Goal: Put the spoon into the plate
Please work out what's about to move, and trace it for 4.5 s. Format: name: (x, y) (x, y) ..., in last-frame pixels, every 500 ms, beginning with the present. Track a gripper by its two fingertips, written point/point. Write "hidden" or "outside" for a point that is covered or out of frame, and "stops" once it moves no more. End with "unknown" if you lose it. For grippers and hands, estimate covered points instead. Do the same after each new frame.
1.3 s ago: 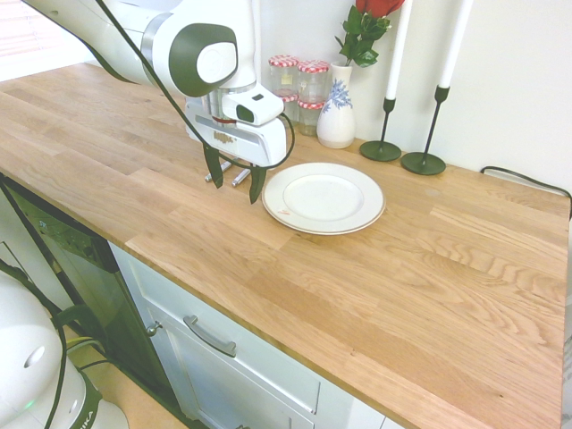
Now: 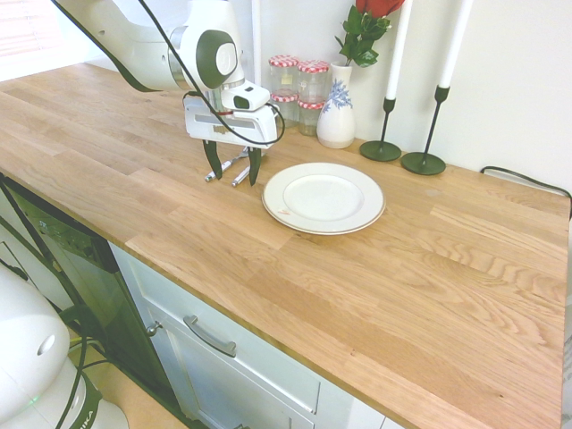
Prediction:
metal spoon with white handle: (252, 165) (252, 165) (251, 165) (250, 164) (254, 149) (281, 131) (314, 155) (325, 182) (321, 188) (318, 194)
gripper: (252, 181)/(222, 175) (251, 184)/(222, 177) (243, 181)/(224, 176) (236, 177)/(229, 175) (239, 167)/(238, 167) (252, 134)/(251, 133) (310, 163)/(308, 162) (308, 201)/(307, 200) (301, 206)/(300, 206) (303, 201)/(298, 198)

